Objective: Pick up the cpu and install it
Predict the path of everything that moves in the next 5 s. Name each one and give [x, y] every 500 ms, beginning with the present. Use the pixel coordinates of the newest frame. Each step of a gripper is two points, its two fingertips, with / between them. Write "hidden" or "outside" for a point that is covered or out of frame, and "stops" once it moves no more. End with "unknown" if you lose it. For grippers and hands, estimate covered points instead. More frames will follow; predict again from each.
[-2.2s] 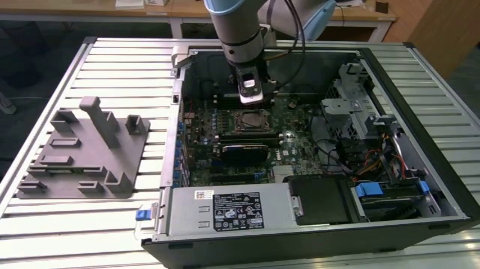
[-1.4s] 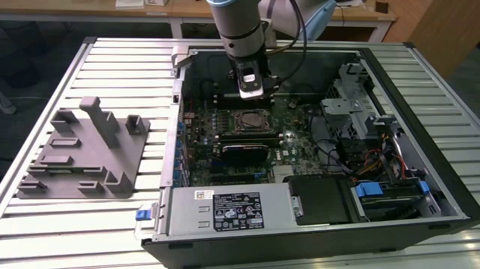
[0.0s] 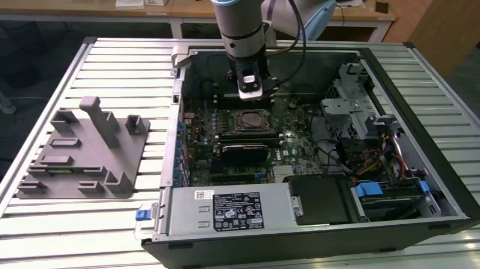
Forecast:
gripper: [256, 104]/[256, 103] [254, 105]/[254, 105] [251, 108]/[251, 107] [250, 110]/[250, 110] [250, 113]/[249, 113] [249, 115]/[249, 115] [249, 115]/[249, 115] [249, 115]/[249, 115] stops

